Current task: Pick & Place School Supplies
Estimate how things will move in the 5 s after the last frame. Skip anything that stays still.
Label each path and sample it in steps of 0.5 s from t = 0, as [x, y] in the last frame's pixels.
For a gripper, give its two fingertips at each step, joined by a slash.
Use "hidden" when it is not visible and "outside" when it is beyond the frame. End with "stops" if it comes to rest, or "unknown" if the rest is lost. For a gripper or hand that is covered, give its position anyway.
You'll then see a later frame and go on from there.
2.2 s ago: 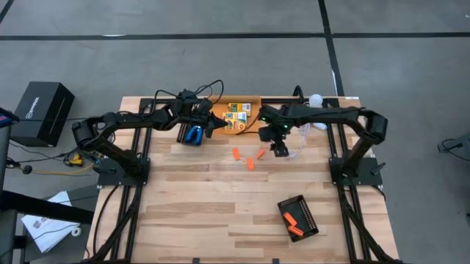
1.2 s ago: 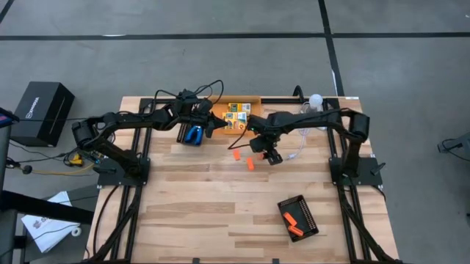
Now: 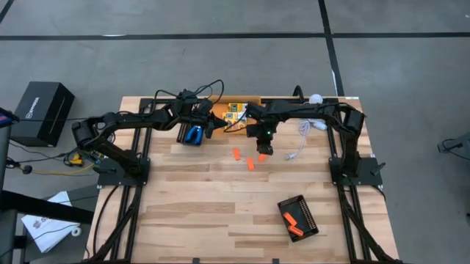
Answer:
robot's right gripper: [258, 151]/[258, 150] [255, 156]/[255, 156] [259, 153]/[259, 153] [262, 159]/[262, 159] [262, 156]/[262, 156] [266, 160]/[266, 160] [264, 155]/[264, 155] stops

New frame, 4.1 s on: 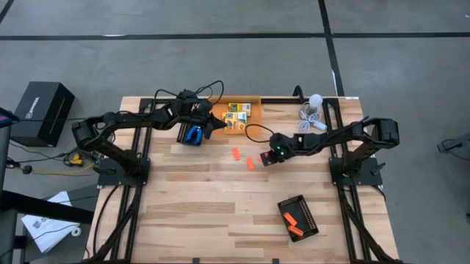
robot's left gripper: [227, 125]/[227, 125] [227, 125]/[227, 125] [227, 125]/[227, 125] [227, 125]/[227, 125] [227, 126]/[227, 126] [222, 134]/[222, 134] [225, 129]/[225, 129] stops
robot's right gripper: [266, 159]/[266, 159] [262, 156]/[262, 156] [263, 156]/[263, 156] [264, 159]/[264, 159] [269, 167]/[269, 167] [260, 168]/[260, 168] [253, 150]/[253, 149] [263, 152]/[265, 145] [265, 161]/[263, 153] [266, 163]/[264, 155] [266, 165]/[264, 157]

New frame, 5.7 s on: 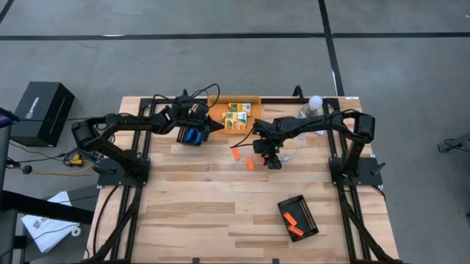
orange eraser: [265, 159] [266, 158] hidden hidden [288, 205] [291, 216] [290, 215] [289, 213] stops
robot's left gripper: [225, 127]/[225, 127] [225, 127]/[225, 127] [225, 127]/[225, 127] [225, 128]/[225, 128] [225, 132]/[225, 132] [226, 138]/[226, 138] [228, 144]/[228, 144] [236, 134]/[236, 134] [238, 134]/[238, 134] [233, 152]/[233, 152] [238, 155]/[238, 155]
robot's right gripper: [264, 165]/[263, 158] [264, 164]/[263, 162] [258, 154]/[257, 153] [267, 165]/[267, 164] [286, 203]/[287, 202] [283, 213]/[284, 213] [278, 215]/[286, 210] [271, 176]/[273, 175] [270, 115]/[270, 115] [276, 109]/[276, 109] [276, 109]/[276, 109]

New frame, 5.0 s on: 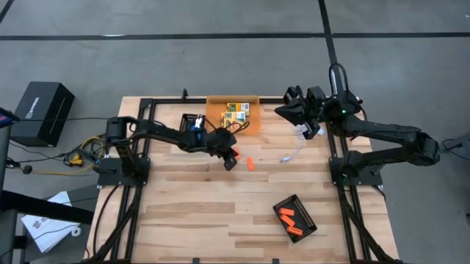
robot's left gripper: [238, 155]/[238, 155] [245, 141]/[245, 141] [244, 135]/[244, 135] [244, 135]/[244, 135] [244, 136]/[244, 136] [242, 138]/[242, 138] [238, 140]/[238, 140] [237, 151]/[237, 151] [236, 153]/[236, 153] [235, 155]/[235, 155] [229, 160]/[229, 160]

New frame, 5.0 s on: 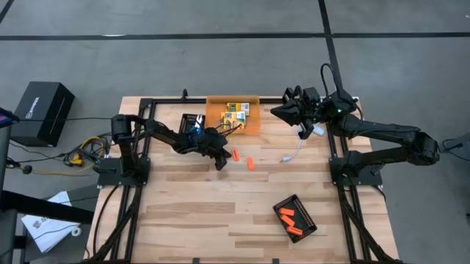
robot's left gripper: [229, 160]/[229, 160] [234, 154]/[234, 154] [235, 155]/[235, 155] [235, 155]/[235, 155] [236, 157]/[236, 157] [233, 159]/[233, 159] [229, 162]/[229, 162] [227, 163]/[227, 163] [220, 159]/[220, 159] [224, 155]/[224, 155] [228, 145]/[228, 146]

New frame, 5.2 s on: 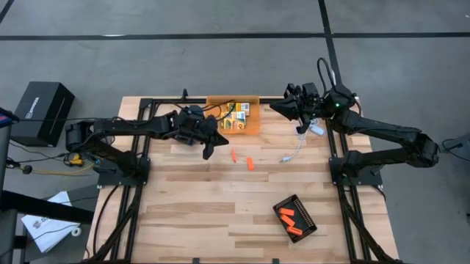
orange eraser: [234, 156] [234, 156] [234, 156] [234, 156] [234, 156] hidden hidden hidden hidden hidden [248, 142]
robot's left gripper: [228, 144]/[228, 144] [227, 148]/[227, 148] [222, 150]/[222, 151] [223, 141]/[221, 147] [230, 148]/[226, 156] [238, 147]/[233, 154] [236, 153]/[231, 159] [235, 154]/[230, 159] [237, 156]/[231, 161] [235, 156]/[234, 156] [247, 146]/[247, 148]
robot's right gripper: [270, 105]/[270, 105] [270, 105]/[270, 105] [270, 105]/[270, 105] [270, 103]/[270, 103] [270, 102]/[270, 102] [273, 110]/[273, 110] [276, 113]/[276, 113] [277, 114]/[277, 114] [277, 114]/[277, 114] [277, 114]/[277, 114] [280, 108]/[280, 108]

